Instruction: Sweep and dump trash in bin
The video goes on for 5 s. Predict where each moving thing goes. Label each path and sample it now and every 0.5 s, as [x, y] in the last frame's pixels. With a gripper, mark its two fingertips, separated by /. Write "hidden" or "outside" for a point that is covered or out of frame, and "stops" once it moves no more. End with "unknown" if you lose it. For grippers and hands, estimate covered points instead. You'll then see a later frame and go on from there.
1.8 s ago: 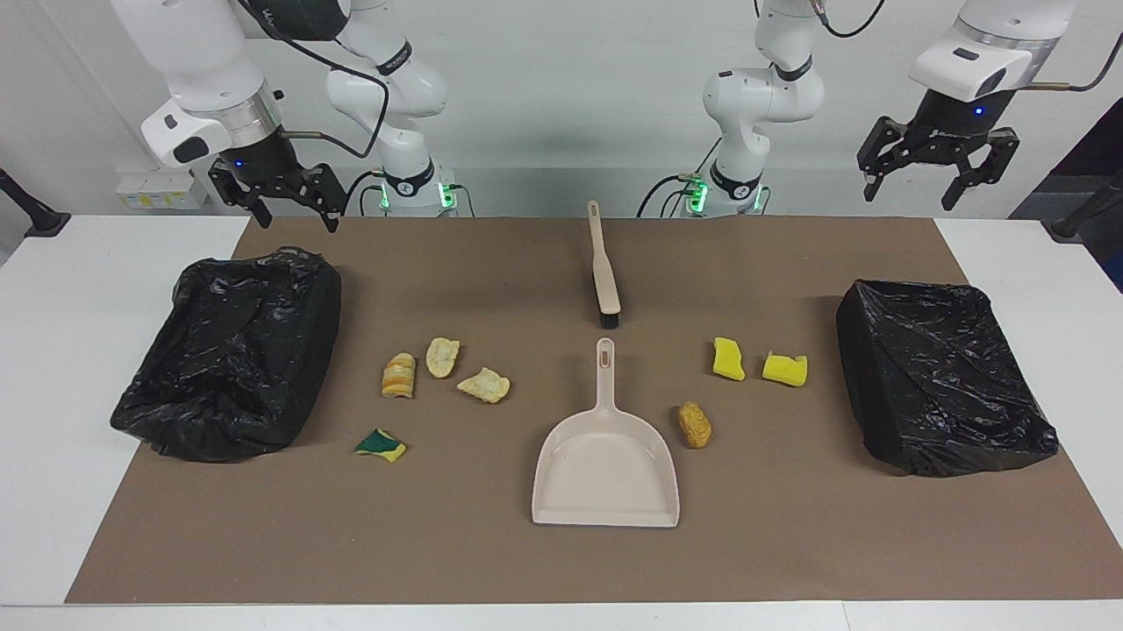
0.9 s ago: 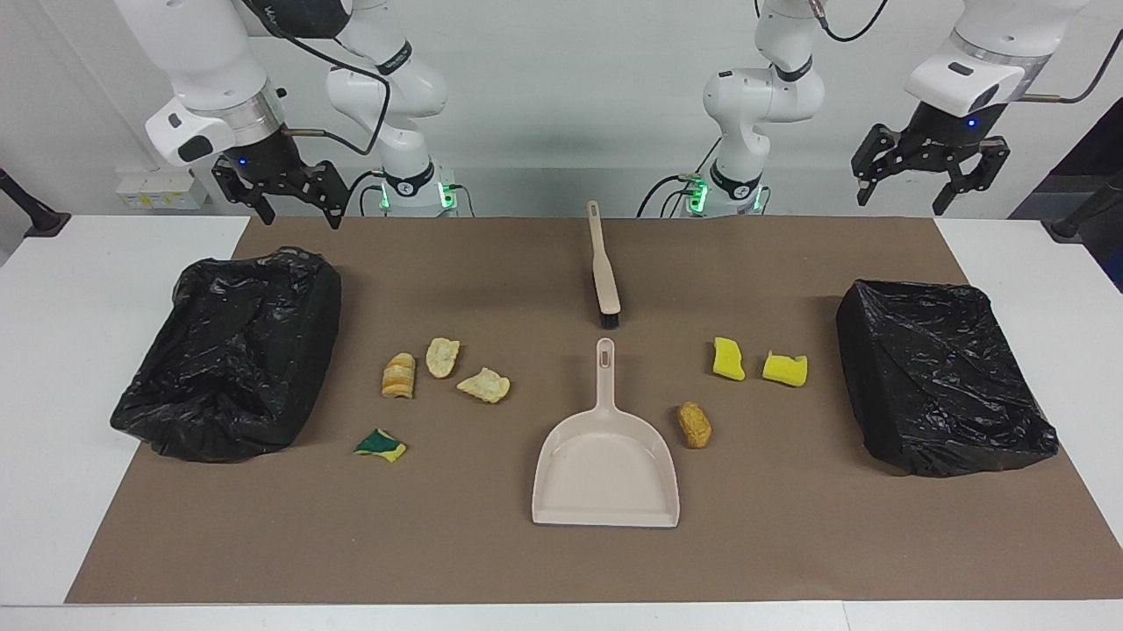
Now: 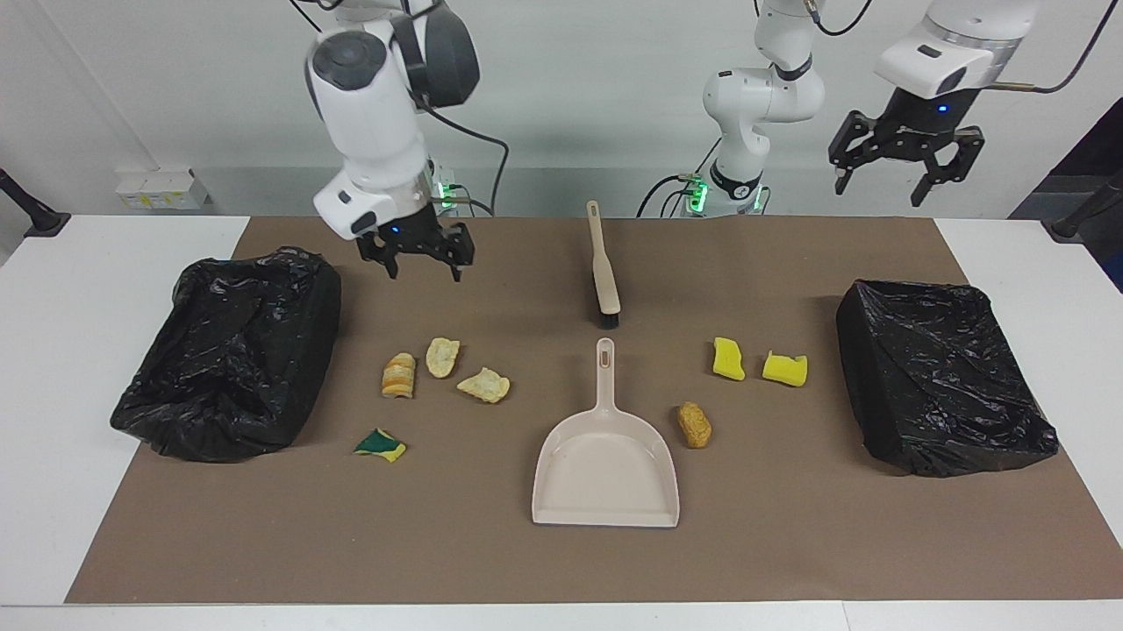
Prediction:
beige dustpan: [605, 456] [605, 456] [605, 456] [605, 456] [605, 456] [594, 462] [561, 464] [531, 451] [546, 408] [562, 380] [567, 375]
beige hand brush with black bristles: [604, 270] [604, 270] [604, 270] hidden hidden hidden hidden [660, 292] [761, 313] [808, 327] [792, 333]
robot's left gripper: [842, 190]/[912, 200] [750, 182]/[813, 197] [684, 185]/[736, 197] [633, 193]/[679, 203] [593, 205]/[636, 213] [574, 227]/[611, 231] [590, 236]/[601, 236] [633, 244]/[646, 243] [729, 272]/[742, 268] [782, 285]/[795, 280] [768, 291]/[780, 287]
robot's right gripper: [397, 275]/[456, 278] [488, 329]/[542, 330] [548, 370]/[601, 371] [569, 380]/[619, 380] [581, 386]/[612, 386] [586, 389]/[603, 389] [547, 393]/[565, 392] [472, 379]/[490, 371] [475, 362]/[486, 349] [500, 363]/[503, 348] [503, 370]/[505, 355]

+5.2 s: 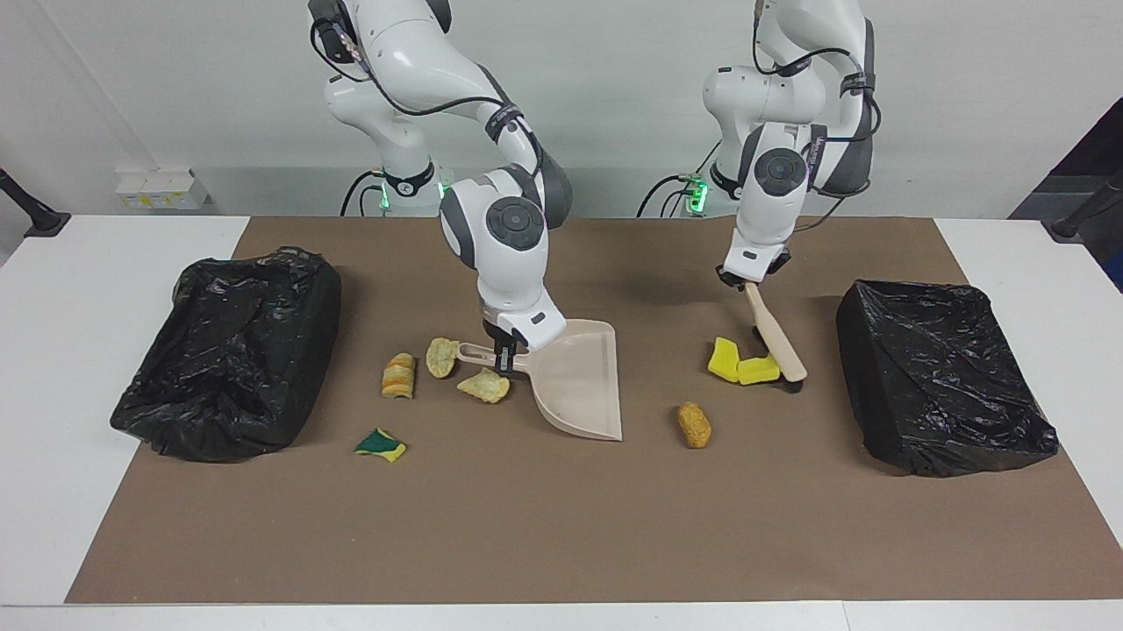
beige dustpan: [567, 375] [568, 375] [576, 372] [576, 372] [576, 372] [576, 372] [576, 372] [576, 372] [574, 373] [558, 375] [527, 374]
beige hand brush with black bristles: [774, 335] [715, 337] [672, 341] [606, 326] [668, 351] [746, 390] [737, 394] [665, 364] [625, 344] [638, 338] [670, 322]
yellow sponge piece: [723, 359] [675, 358] [639, 359] [579, 359] [579, 359] [579, 359] [579, 359] [577, 357] [570, 353] [558, 352] [530, 348]
yellow sponge piece: [758, 368] [701, 375] [658, 392] [593, 407] [593, 407] [593, 407] [593, 407] [586, 403] [566, 393] [548, 394] [514, 394]
brown oval nugget: [695, 424] [695, 424] [695, 424] [695, 424] [695, 424] [695, 424] [679, 419] [640, 404] [594, 381] [578, 380] [548, 379]
robot's left gripper: [738, 288]/[750, 284] [679, 293]/[690, 290] [633, 297]/[644, 294] [583, 276]/[595, 276] [646, 293]/[659, 293] [744, 334]/[759, 335] [739, 346]/[753, 347] [661, 312]/[675, 313] [609, 289]/[622, 292] [640, 293]/[653, 295] [666, 270]/[680, 271]
robot's right gripper: [503, 370]/[505, 355] [504, 370]/[505, 356] [510, 369]/[510, 355] [510, 370]/[510, 355] [509, 370]/[510, 355] [509, 370]/[510, 355] [509, 370]/[510, 355] [510, 370]/[511, 356] [509, 371]/[510, 357] [494, 378]/[496, 363] [455, 371]/[459, 355]

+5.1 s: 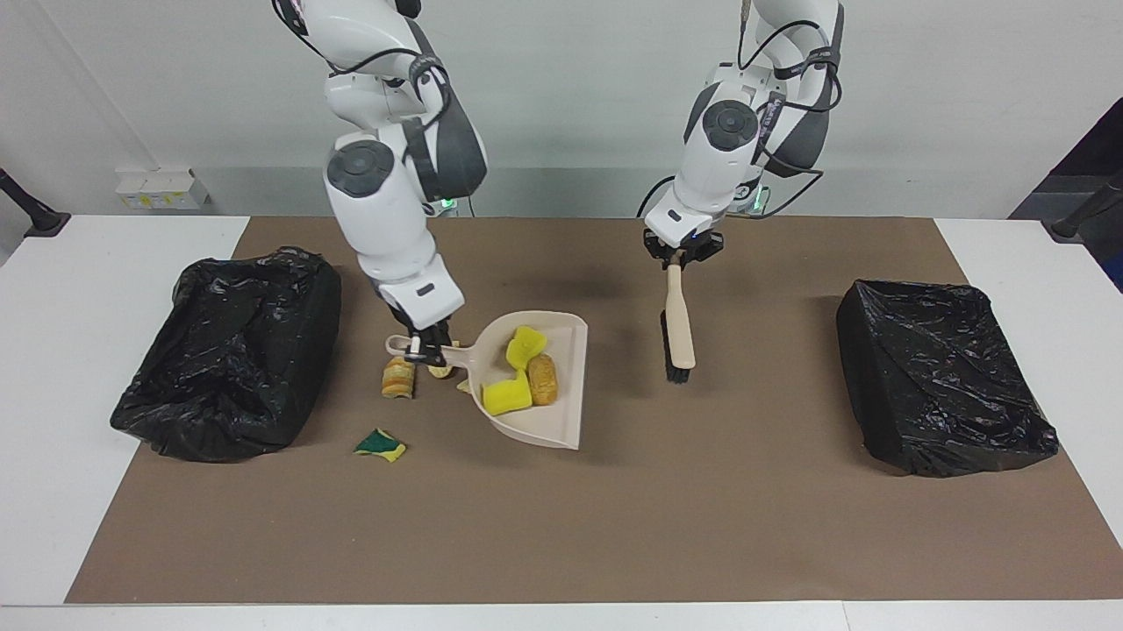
beige dustpan: [521, 373] [419, 370] [294, 357] [198, 330] [175, 308] [171, 287] [161, 266] [175, 255] [170, 236] [253, 256] [342, 282]
beige hand brush with black bristles: [676, 319] [631, 283] [610, 268] stops
yellow sponge piece: [525, 347] [430, 339] [308, 323] [214, 300] [195, 281] [209, 270] [220, 263] [237, 267] [230, 296] stops
yellow sponge piece: [507, 394] [399, 388] [268, 372] [169, 344] [155, 322] [170, 306] [178, 292] [199, 293] [206, 329] stops
brown oval nugget: [542, 379] [440, 374] [313, 361] [217, 336] [203, 319] [241, 316] [278, 321] stops
robot's left gripper: [665, 267]/[678, 268] [619, 239]/[631, 239] [600, 229]/[612, 229] [592, 230]/[619, 229] [625, 255]/[672, 261] [735, 228]/[796, 238] [820, 197]/[888, 206] [846, 208]/[915, 217] [871, 208]/[942, 219] stops
robot's right gripper: [442, 365]/[446, 350] [331, 349]/[340, 333] [207, 333]/[219, 317] [89, 293]/[103, 278] [72, 272]/[83, 257] [85, 247]/[96, 232] [67, 217]/[78, 202] [95, 202]/[106, 187] [90, 177]/[101, 163] [173, 209]/[182, 196] [266, 239]/[276, 226]

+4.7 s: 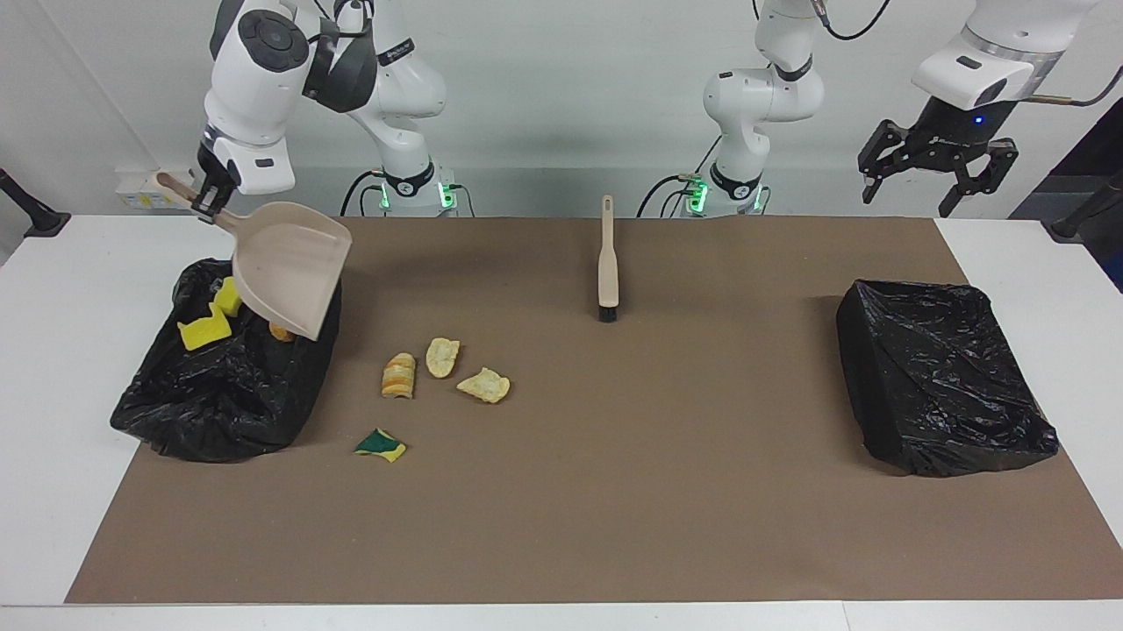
beige dustpan: [281, 263] [369, 290] [442, 333] [518, 379] [583, 414] [600, 422] stops
robot's left gripper: [871, 199]/[942, 211] [871, 199]/[941, 211] [871, 199]/[941, 211] [870, 199]/[941, 211] [869, 198]/[940, 210] [870, 199]/[941, 210] [861, 203]/[932, 216] [765, 272]/[830, 290] [649, 331]/[703, 346] [606, 354]/[656, 366] [591, 352]/[638, 363]
robot's right gripper: [205, 220]/[213, 206] [294, 243]/[306, 232] [394, 270]/[410, 263] [498, 312]/[515, 309] [590, 343]/[606, 343] [585, 357]/[624, 359] [583, 316]/[632, 315] [579, 242]/[624, 240] [584, 219]/[626, 218] [588, 235]/[622, 234] [599, 237]/[614, 237]

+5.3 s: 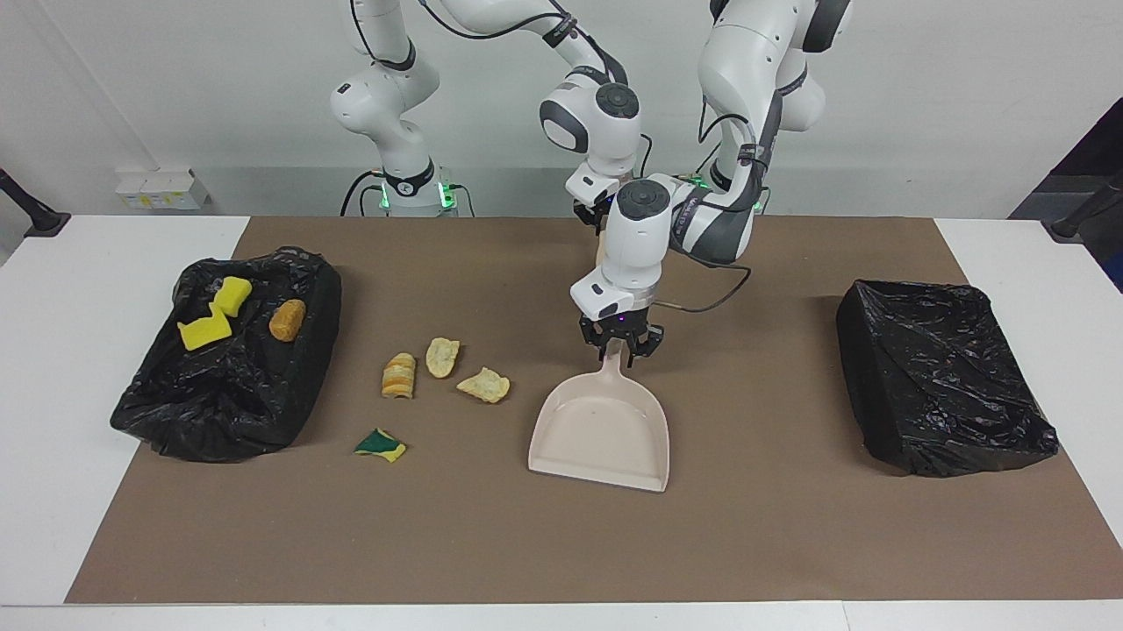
beige dustpan: [600, 424] [608, 428] [633, 415] [656, 402] [646, 387] [640, 381] stops
beige hand brush with black bristles: [605, 265] [572, 266] [498, 292] [423, 318] [376, 335] [388, 348] [457, 354] [547, 356] [543, 350] [448, 376] [358, 414]
striped bread roll: [398, 375] [398, 375] [398, 375] [398, 375] [398, 375] [416, 377] [478, 380] [572, 383] [607, 375] stops
pale oval dumpling: [442, 356] [442, 356] [442, 356] [442, 356] [442, 356] [449, 354] [490, 352] [567, 350] [603, 344] stops
pale triangular dumpling: [484, 386] [484, 386] [484, 386] [484, 386] [484, 386] [484, 386] [516, 380] [596, 366] [635, 365] stops
robot's left gripper: [601, 358]/[629, 364] [616, 363]/[632, 367] [677, 355]/[693, 362] [705, 353]/[716, 365] [697, 345]/[705, 358] stops
robot's right gripper: [599, 234]/[609, 234] [573, 224]/[585, 225] [515, 244]/[527, 247] [439, 273]/[450, 278] [380, 293]/[392, 296] [396, 303]/[408, 305] [451, 313]/[464, 314] [537, 311]/[549, 310] [547, 295]/[560, 292] [436, 327]/[450, 325] [337, 356]/[352, 356]

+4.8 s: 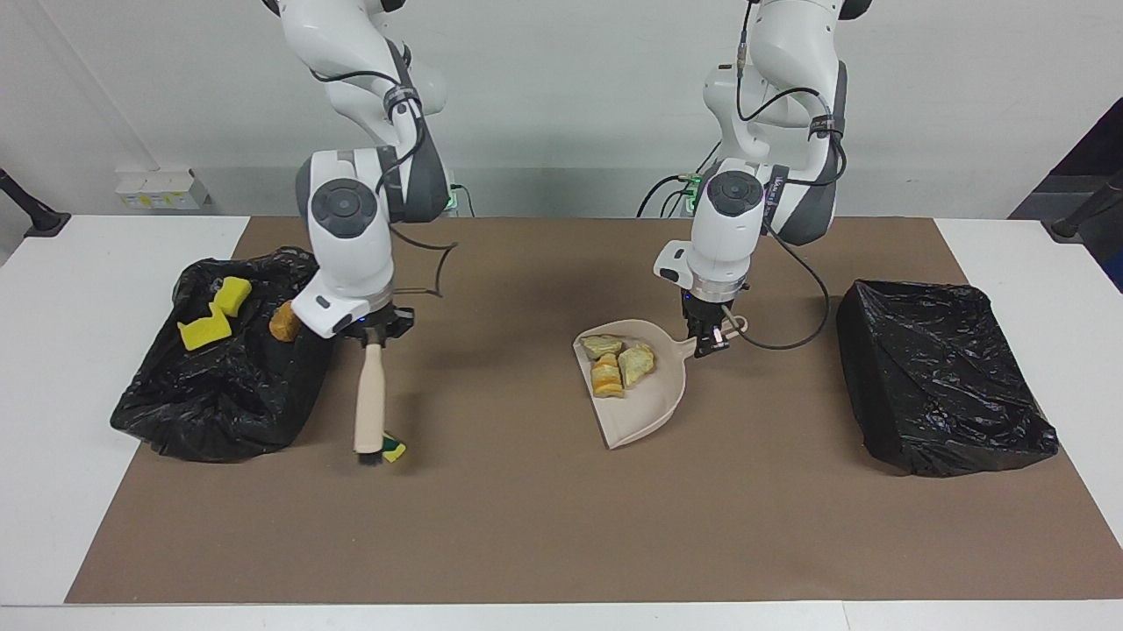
beige dustpan: [639, 375] [640, 377] [644, 379] [644, 379] [644, 379] [659, 379] [692, 377] [804, 348] [942, 319] [1022, 319] [1033, 316]
beige hand brush with black bristles: [370, 400] [340, 435] [429, 427] [547, 398] [603, 372] [562, 375] [551, 358] [597, 312] [617, 281] stops
striped bread roll: [607, 375] [609, 375] [612, 379] [614, 380] [660, 403] [670, 403] [700, 403] [820, 377] [968, 347] [1036, 345] [963, 364]
pale oval dumpling: [602, 345] [602, 345] [605, 349] [607, 349] [632, 349] [647, 348] [681, 346] [785, 316] [906, 290] [963, 294] [926, 311]
pale triangular dumpling: [635, 365] [637, 365] [642, 366] [643, 367] [660, 370] [675, 372] [709, 373] [822, 346] [959, 315] [1026, 310] [973, 324]
green and yellow sponge piece: [381, 445] [381, 445] [454, 420] [571, 397] [632, 408] [637, 407] [667, 404] [782, 375] [924, 348] [991, 351] [934, 372]
robot's left gripper: [693, 342]/[699, 355] [694, 343]/[701, 356] [698, 344]/[705, 357] [698, 344]/[705, 356] [698, 344]/[706, 356] [710, 347]/[717, 360] [753, 351]/[759, 365] [879, 317]/[888, 331] [1025, 277]/[1041, 289] [1099, 269]/[1116, 281] [1112, 259]/outside
robot's right gripper: [366, 344]/[381, 344] [334, 380]/[348, 380] [420, 377]/[433, 375] [532, 352]/[545, 350] [586, 326]/[598, 322] [546, 340]/[558, 337] [538, 312]/[550, 310] [594, 263]/[605, 262] [605, 248]/[617, 248] [579, 239]/[622, 241] [494, 242]/[546, 240]

